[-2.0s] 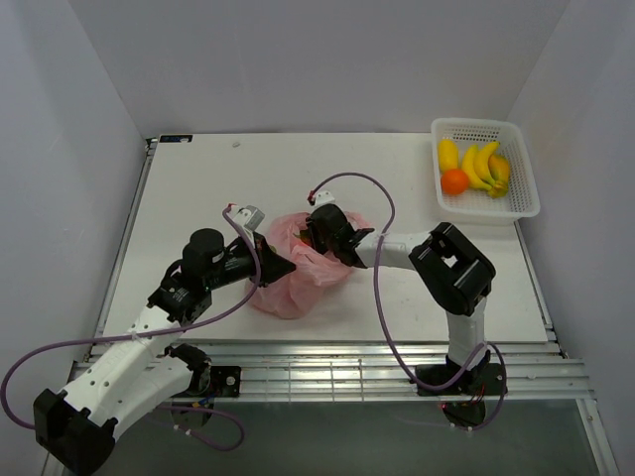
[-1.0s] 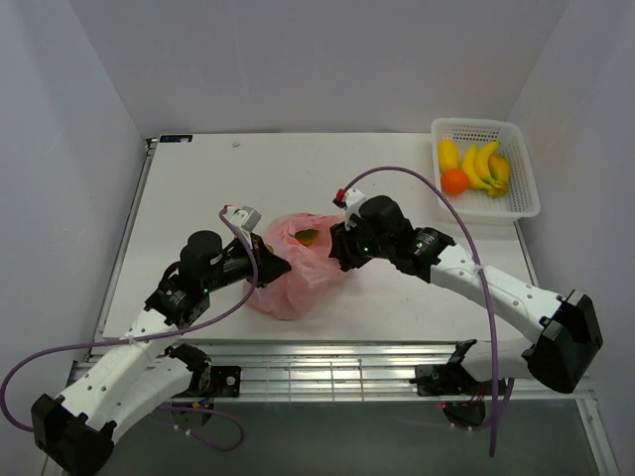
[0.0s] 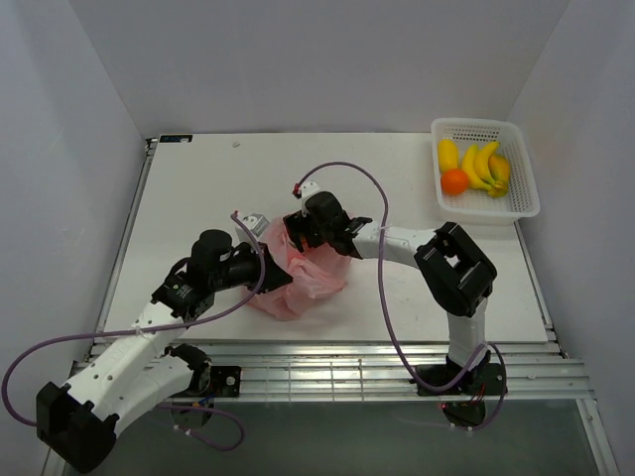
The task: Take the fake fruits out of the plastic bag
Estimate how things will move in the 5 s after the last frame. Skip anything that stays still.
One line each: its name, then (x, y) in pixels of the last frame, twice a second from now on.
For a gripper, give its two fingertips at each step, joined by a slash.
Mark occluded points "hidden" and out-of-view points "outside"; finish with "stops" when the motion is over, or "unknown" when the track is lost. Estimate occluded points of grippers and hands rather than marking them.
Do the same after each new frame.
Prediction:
pink plastic bag: (298, 268) (302, 264) (307, 259) (315, 264) (317, 268) (302, 272) (286, 275) (288, 280) (294, 280) (289, 279) (280, 279)
bright red round fruit: (300, 254) (305, 251) (311, 248) hidden (293, 280) (285, 275) (270, 276) (274, 285) (279, 283) hidden hidden
yellow-green mango: hidden hidden (314, 234) hidden hidden hidden hidden hidden hidden hidden (314, 271)
robot's left gripper: (292, 277)/(292, 277) (296, 277)/(296, 277) (285, 271)/(285, 271) (270, 271)/(280, 270) (257, 294)/(279, 291) (262, 293)/(284, 289) (251, 281)/(251, 281) (219, 294)/(219, 294) (255, 308)/(255, 308) (266, 301)/(266, 301) (264, 302)/(264, 302)
robot's right gripper: (293, 241)/(317, 228) (282, 231)/(308, 224) (312, 238)/(321, 235) (352, 279)/(360, 276) (317, 283)/(341, 268) (271, 263)/(297, 244) (273, 278)/(299, 261) (313, 303)/(339, 289) (293, 285)/(319, 268) (266, 270)/(294, 257) (256, 305)/(280, 288)

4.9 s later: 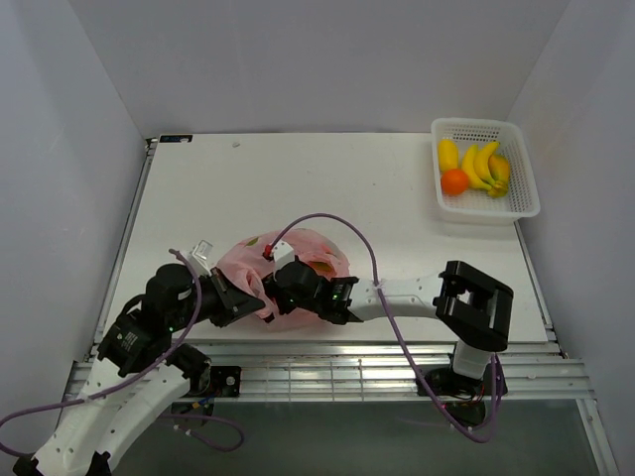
pink plastic bag: (283, 278) (273, 282) (264, 281) (268, 274) (276, 266) (281, 260) (286, 255) (281, 256) (278, 257) (280, 259) (278, 265)
bright red round fruit: hidden hidden hidden (284, 265) (390, 192) (451, 187) hidden hidden (503, 204) stops
yellow-green mango: (319, 271) (301, 273) (287, 271) hidden (296, 249) (296, 243) (296, 240) (295, 242) hidden hidden hidden
robot's left gripper: (264, 302)/(264, 302) (264, 304)/(264, 304) (264, 306)/(264, 306) (264, 300)/(264, 300) (291, 279)/(291, 279) (301, 265)/(301, 265) (289, 276)/(289, 276) (286, 285)/(286, 285) (286, 286)/(286, 286) (285, 279)/(285, 279) (292, 268)/(292, 268)
robot's right gripper: (256, 305)/(280, 287) (244, 288)/(271, 274) (227, 292)/(255, 278) (257, 284)/(281, 271) (391, 169)/(419, 174) (451, 154)/(480, 166) (404, 165)/(432, 169) (284, 279)/(301, 263) (277, 274)/(301, 266) (271, 270)/(295, 263) (241, 270)/(265, 262)

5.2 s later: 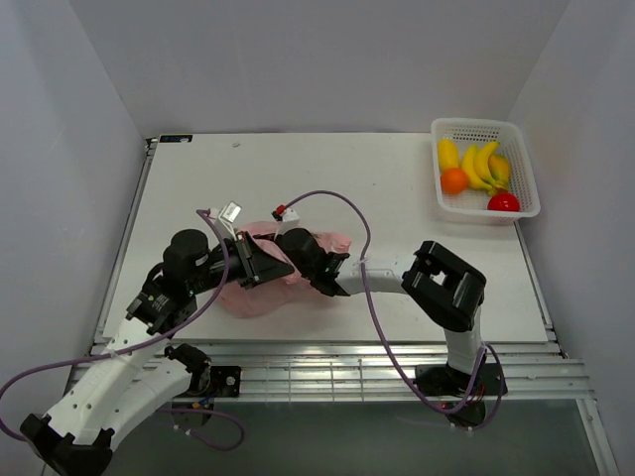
pink plastic bag: (277, 268) (271, 275) (264, 284) (255, 287) (249, 289) (256, 286) (293, 261) (355, 214) (358, 216) (359, 234) (359, 240)
dark red apple: hidden hidden hidden hidden hidden (271, 260) (314, 232) (384, 179) (360, 226) (424, 150) hidden
robot's left gripper: (294, 268)/(294, 268) (291, 275)/(291, 275) (281, 284)/(281, 284) (280, 286)/(280, 286) (286, 286)/(286, 286) (285, 286)/(285, 286) (289, 281)/(289, 281) (313, 268)/(313, 268) (319, 258)/(319, 258) (311, 267)/(311, 267) (308, 277)/(308, 277)
robot's right gripper: (239, 264)/(264, 258) (232, 284)/(257, 276) (234, 294)/(249, 288) (216, 289)/(239, 280) (205, 303)/(229, 292) (233, 297)/(253, 288) (310, 238)/(334, 235) (372, 179)/(396, 179) (349, 234)/(367, 230) (403, 158)/(431, 155) (474, 168)/(502, 181)

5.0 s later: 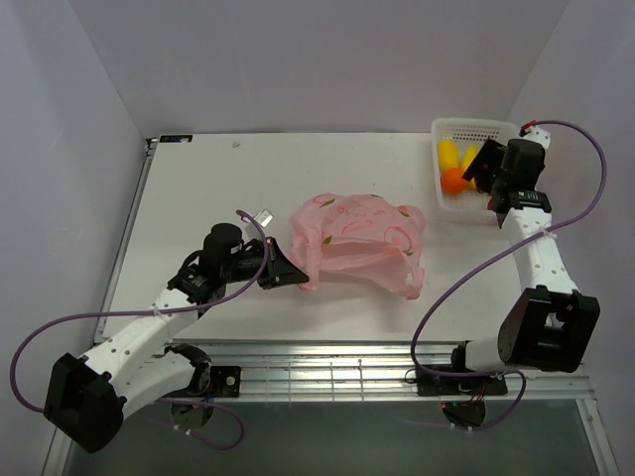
pink plastic bag: (359, 241) (359, 242) (356, 240) (354, 236) (346, 228) (320, 225) (308, 221) (296, 238) (264, 269) (259, 279) (286, 261)
robot's left gripper: (307, 277)/(307, 277) (307, 278)/(307, 278) (308, 273)/(308, 273) (310, 269)/(310, 269) (311, 270)/(311, 270) (313, 269)/(313, 269) (310, 273)/(310, 273) (313, 251)/(313, 251) (314, 252)/(314, 252) (306, 258)/(306, 258) (303, 267)/(303, 267)
robot's right gripper: (474, 169)/(503, 183) (470, 160)/(500, 173) (349, 278)/(362, 252) (349, 250)/(380, 244) (339, 230)/(370, 226) (316, 225)/(343, 217) (281, 238)/(298, 219) (257, 247)/(272, 225) (242, 271)/(259, 251) (251, 288)/(267, 269) (268, 270)/(287, 251)

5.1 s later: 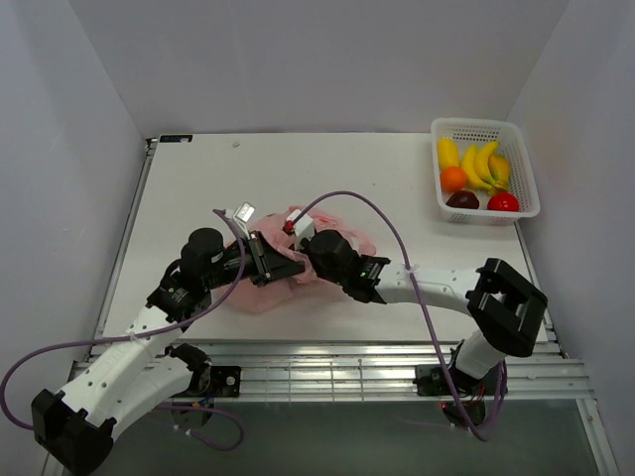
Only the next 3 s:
pink plastic bag: (290, 259) (325, 270) (322, 247) (302, 200) (263, 157) (274, 192) (270, 198)
yellow-green mango: hidden (344, 260) (373, 215) (438, 143) (480, 165) (480, 193) (479, 194)
robot's left gripper: (303, 266)/(303, 266) (305, 264)/(305, 264) (311, 250)/(311, 250) (281, 145)/(281, 145) (279, 191)/(279, 191) (269, 228)/(292, 224) (228, 232)/(256, 227)
robot's right gripper: (274, 272)/(293, 253) (334, 251)/(359, 238) (338, 227)/(361, 210) (439, 125)/(464, 127) (475, 157)/(503, 163) (478, 165)/(510, 174) (476, 200)/(509, 213)

